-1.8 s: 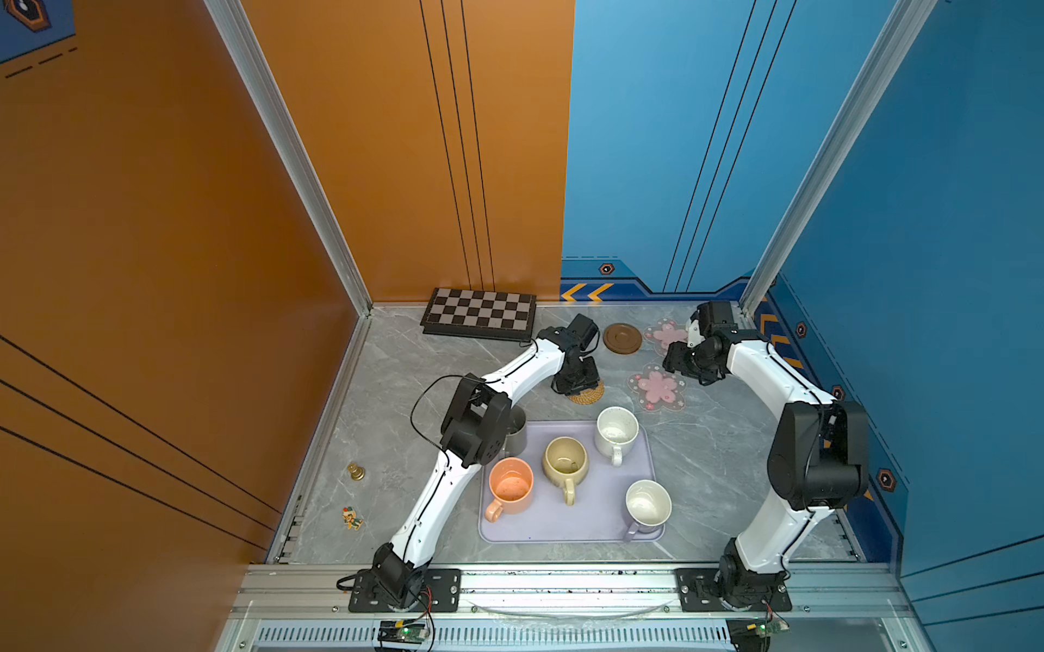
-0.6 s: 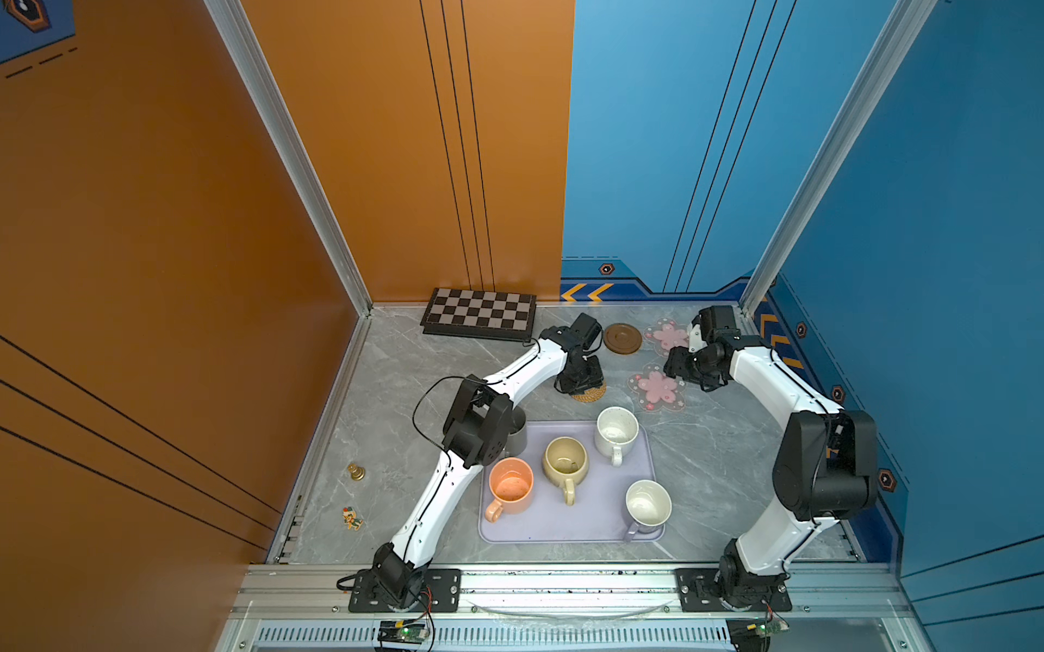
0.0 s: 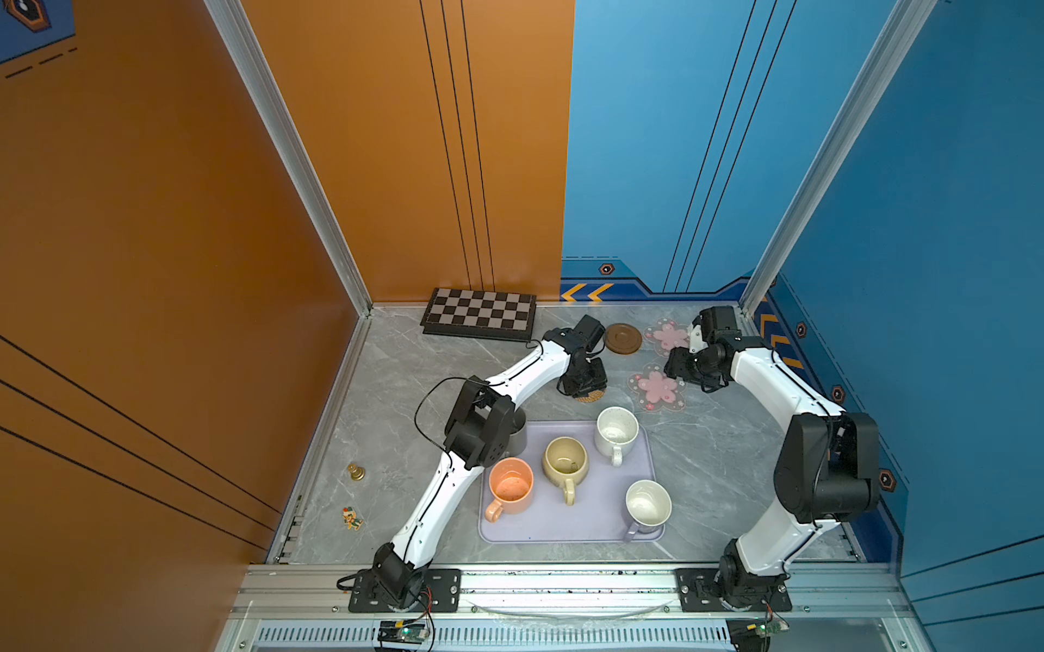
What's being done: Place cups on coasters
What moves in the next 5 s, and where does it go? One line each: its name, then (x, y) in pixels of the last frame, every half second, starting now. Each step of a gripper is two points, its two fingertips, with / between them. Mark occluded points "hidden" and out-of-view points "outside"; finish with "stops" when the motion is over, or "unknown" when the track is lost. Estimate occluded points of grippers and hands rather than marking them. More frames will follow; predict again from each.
robot's left gripper: (591, 395)/(605, 390) (593, 395)/(609, 390) (550, 345)/(570, 339) (484, 356)/(506, 349) (459, 378)/(481, 370) (446, 393)/(470, 385) (440, 396)/(463, 387) (440, 397)/(463, 387) stops
robot's right gripper: (665, 370)/(688, 376) (666, 369)/(689, 376) (653, 371)/(677, 376) (643, 369)/(668, 371) (628, 409)/(653, 409) (616, 457)/(643, 456) (607, 464)/(634, 462) (602, 454)/(628, 452) (609, 458)/(627, 457) (615, 458)/(624, 458) (620, 457)/(627, 457)

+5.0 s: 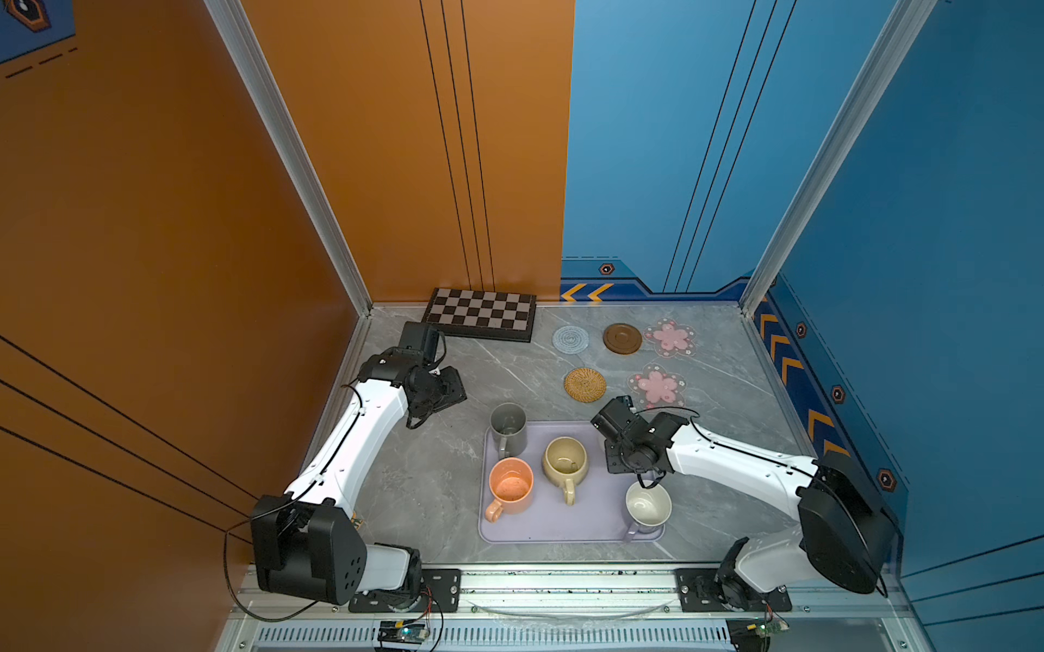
white speckled mug: hidden hidden (672, 368) (684, 346) (688, 330) (681, 325) stops
robot's left gripper: (441, 404)/(464, 394) (442, 400)/(464, 389) (446, 390)/(468, 380) (456, 378)/(478, 368) (466, 370)/(486, 361) (472, 368)/(491, 359) stops
robot's right gripper: (620, 457)/(627, 457) (642, 434)/(649, 433) (669, 399)/(676, 400) (679, 377)/(685, 377) (682, 350)/(688, 350) (678, 344)/(684, 345) (677, 343)/(683, 343) (678, 338)/(683, 338) (680, 343)/(686, 343) (672, 339)/(693, 341) (676, 320)/(701, 325)

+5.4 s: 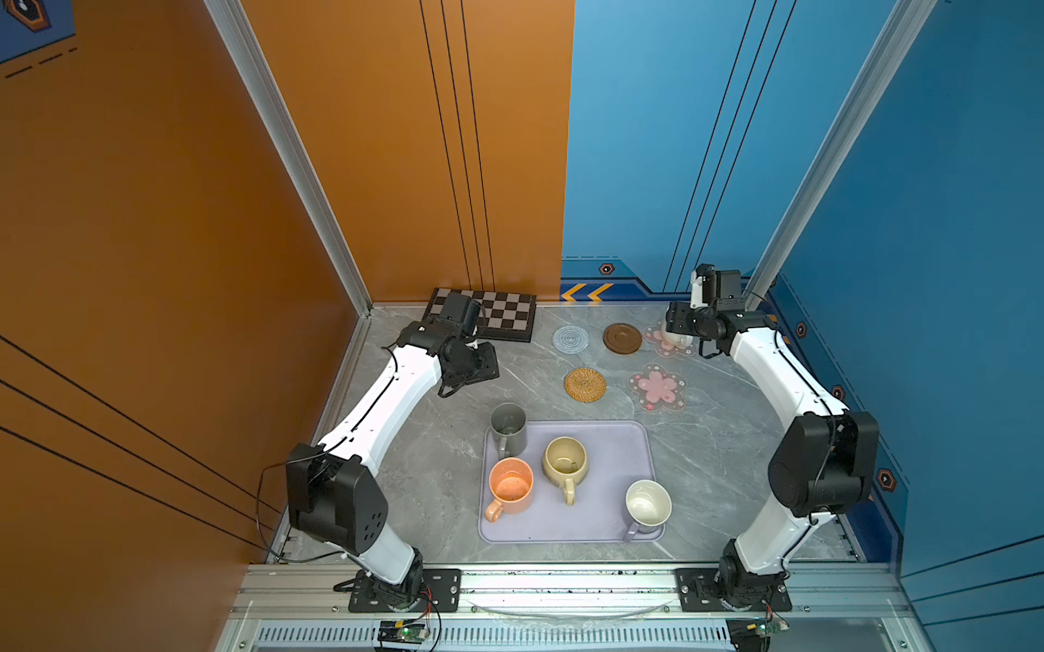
robot's left gripper: (476, 377)/(498, 371) (476, 406)/(500, 405) (477, 443)/(502, 442) (493, 446)/(516, 446) (499, 448)/(518, 448) (504, 450)/(513, 450) (505, 452)/(510, 451) (506, 443)/(511, 443) (519, 418)/(524, 419) (532, 397)/(537, 398) (545, 377)/(549, 378)
robot's right gripper: (668, 315)/(696, 318) (662, 322)/(695, 326) (654, 334)/(687, 338) (655, 343)/(687, 347) (654, 347)/(686, 351) (652, 352)/(684, 357) (652, 353)/(684, 357) (654, 353)/(686, 358) (657, 354)/(689, 360) (666, 357)/(698, 363) (681, 364)/(714, 373)

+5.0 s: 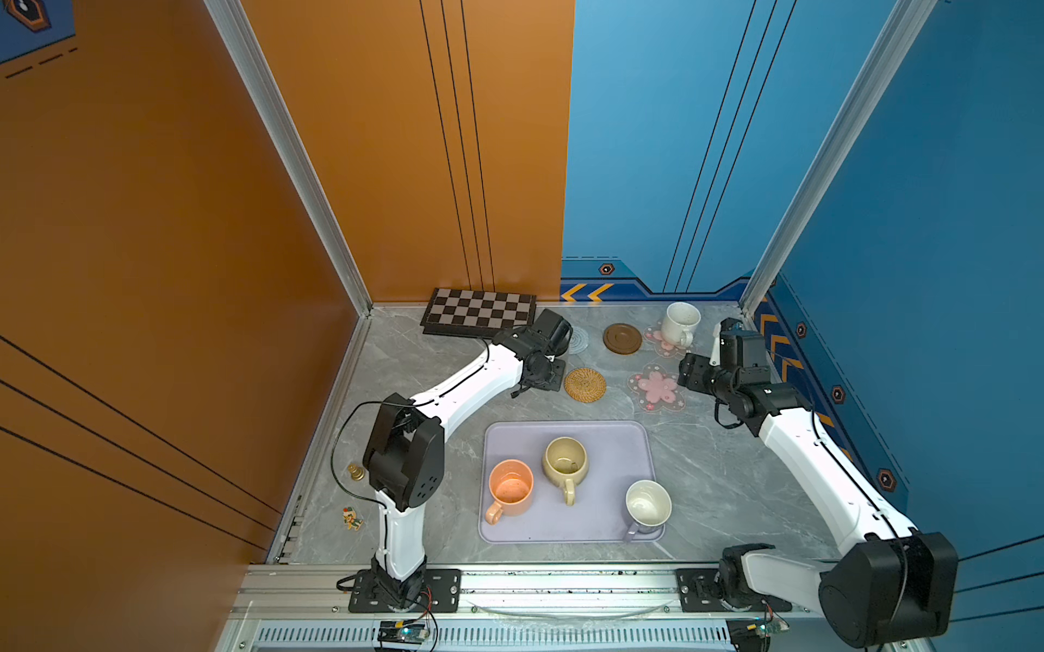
robot's left gripper: (544, 378)/(549, 379) (560, 360)/(565, 361) (563, 349)/(567, 349) (566, 343)/(570, 343) (563, 340)/(567, 341) (562, 334)/(566, 334) (566, 337)/(570, 338) (571, 338)/(575, 338) (567, 342)/(571, 342) (563, 337)/(572, 337) (562, 334)/(573, 334)
robot's right gripper: (681, 364)/(714, 373) (684, 365)/(717, 374) (686, 365)/(718, 375) (680, 366)/(710, 377) (672, 366)/(701, 376) (668, 370)/(696, 380) (666, 372)/(693, 382) stops

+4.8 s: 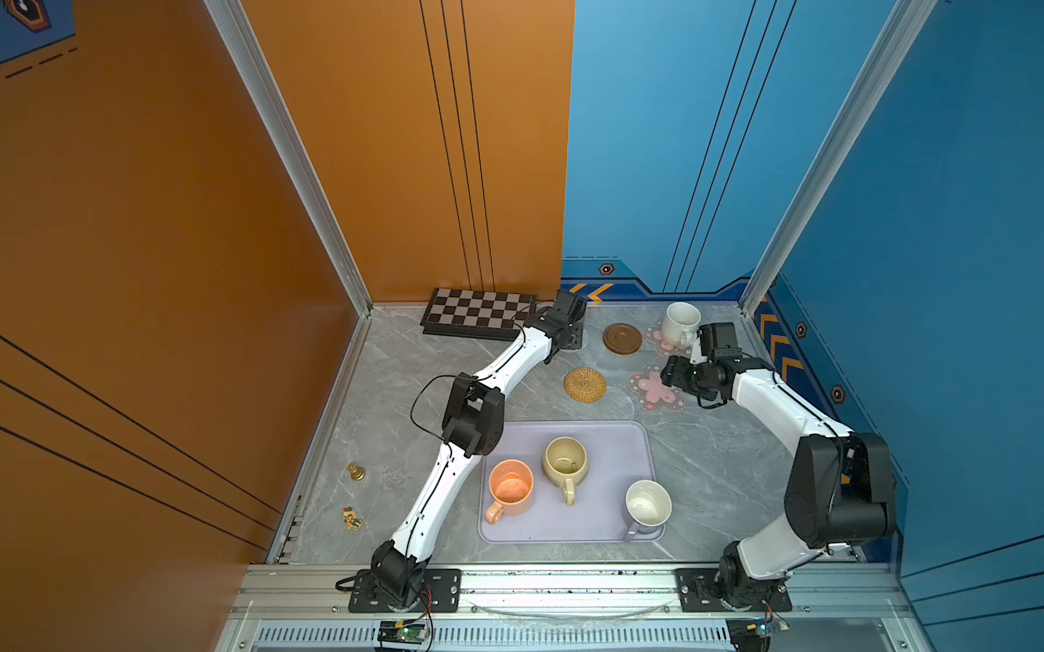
robot's left gripper: (562, 336)/(572, 336) (563, 333)/(574, 333) (567, 336)/(577, 336) (569, 339)/(579, 338) (561, 337)/(576, 337) (511, 346)/(528, 346) (471, 378)/(488, 377) (462, 397)/(480, 395) (452, 405)/(471, 401) (450, 413)/(468, 409) (442, 422)/(461, 418)
robot's right gripper: (662, 375)/(689, 384) (661, 375)/(687, 385) (662, 373)/(688, 383) (663, 372)/(689, 383) (662, 369)/(689, 379) (663, 348)/(692, 356) (619, 383)/(652, 381) (589, 442)/(622, 433) (568, 498)/(598, 483) (556, 504)/(585, 491) (559, 501)/(586, 492)

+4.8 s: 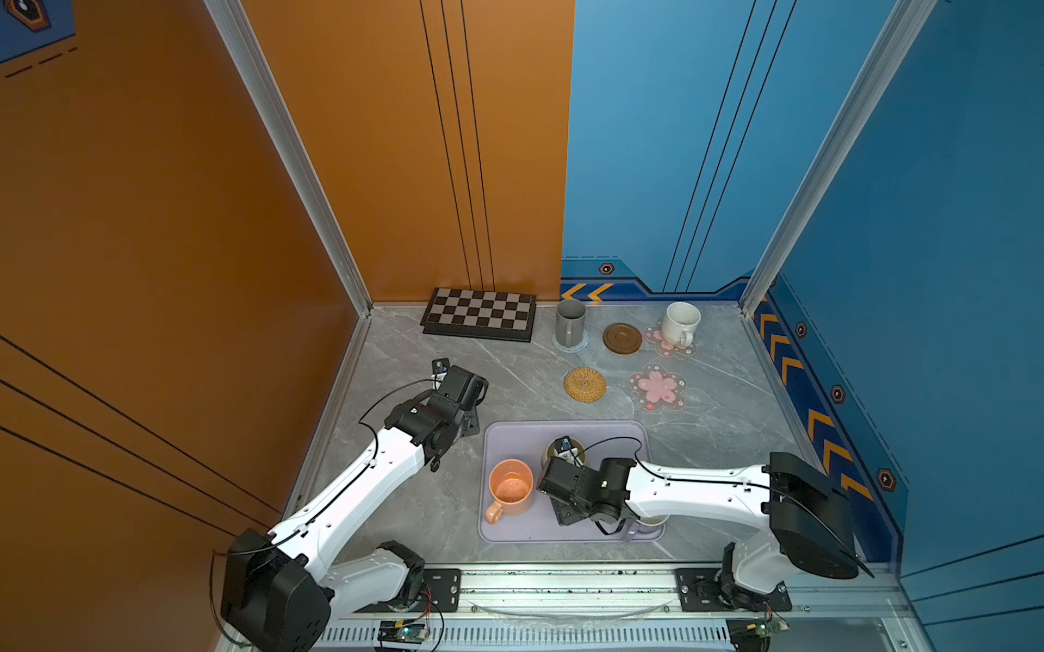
mustard yellow mug: (564, 465) (564, 465) hidden hidden hidden hidden hidden hidden (605, 424) (623, 407) (634, 387)
robot's right gripper: (558, 504)/(586, 493) (560, 500)/(585, 492) (554, 494)/(579, 488) (558, 496)/(572, 492) (566, 495)/(577, 492) (566, 492)/(574, 490) (567, 491)/(574, 489) (581, 483)/(588, 481) (601, 458)/(608, 457) (626, 434)/(633, 433) (645, 408)/(652, 408)

